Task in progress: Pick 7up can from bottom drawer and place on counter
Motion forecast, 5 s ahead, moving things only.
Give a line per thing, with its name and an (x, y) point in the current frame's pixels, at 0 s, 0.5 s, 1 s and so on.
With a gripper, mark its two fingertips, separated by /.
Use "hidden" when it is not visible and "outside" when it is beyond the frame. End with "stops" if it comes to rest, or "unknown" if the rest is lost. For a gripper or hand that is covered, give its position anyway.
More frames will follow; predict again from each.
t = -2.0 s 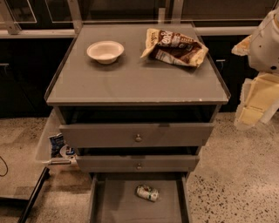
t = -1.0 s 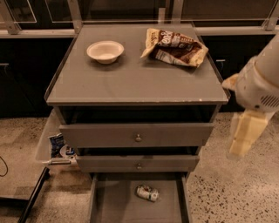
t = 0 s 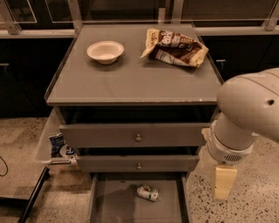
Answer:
robot gripper: (202, 131)/(219, 200) (202, 137)/(219, 204) (197, 152)/(208, 213) (191, 158)/(198, 214) (185, 160)/(188, 210) (184, 162)/(187, 212) (182, 166)/(182, 213) (176, 174)/(172, 216) (174, 178)/(167, 218) (174, 180)/(165, 219) (173, 182)/(163, 220)

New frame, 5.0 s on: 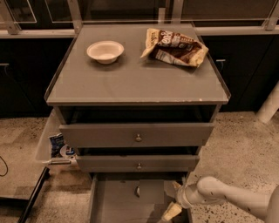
robot gripper: (173, 182)/(163, 220) (172, 183)/(161, 219) (172, 183)/(160, 218) (169, 182)/(158, 217) (164, 181)/(156, 216) (159, 179)/(152, 215) (152, 177)/(148, 214) (152, 177)/(147, 213) (151, 181)/(146, 208) (149, 185)/(146, 202) (148, 186)/(146, 202)

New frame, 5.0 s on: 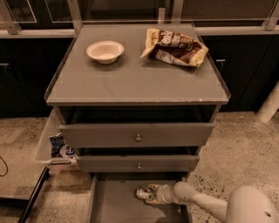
white and green 7up can: (146, 194) (146, 194) (147, 194) (153, 190) (156, 188) (156, 192) (156, 195) (157, 187) (161, 173) (165, 159) (170, 134)
robot gripper: (148, 186)/(146, 202) (148, 186)/(146, 202) (149, 186)/(146, 203) (155, 182)/(152, 199) (158, 179)/(155, 199) (159, 182)/(158, 204) (159, 184)/(159, 207) (159, 175)/(160, 200) (163, 159)/(165, 187) (168, 144)/(169, 174) (173, 119)/(172, 150)

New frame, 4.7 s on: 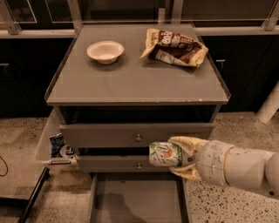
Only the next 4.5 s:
white and green 7up can: (167, 154) (171, 124) (176, 94) (174, 81) (172, 68) (172, 58) (170, 57) (168, 58) (165, 61) (163, 64)
robot gripper: (169, 139)/(170, 169) (175, 109)/(173, 140) (181, 80)/(175, 111) (181, 68)/(174, 97) (180, 56)/(172, 83) (180, 48)/(171, 72) (177, 48)/(168, 69) (174, 50)/(165, 68) (172, 52)/(164, 71) (169, 54)/(162, 73)

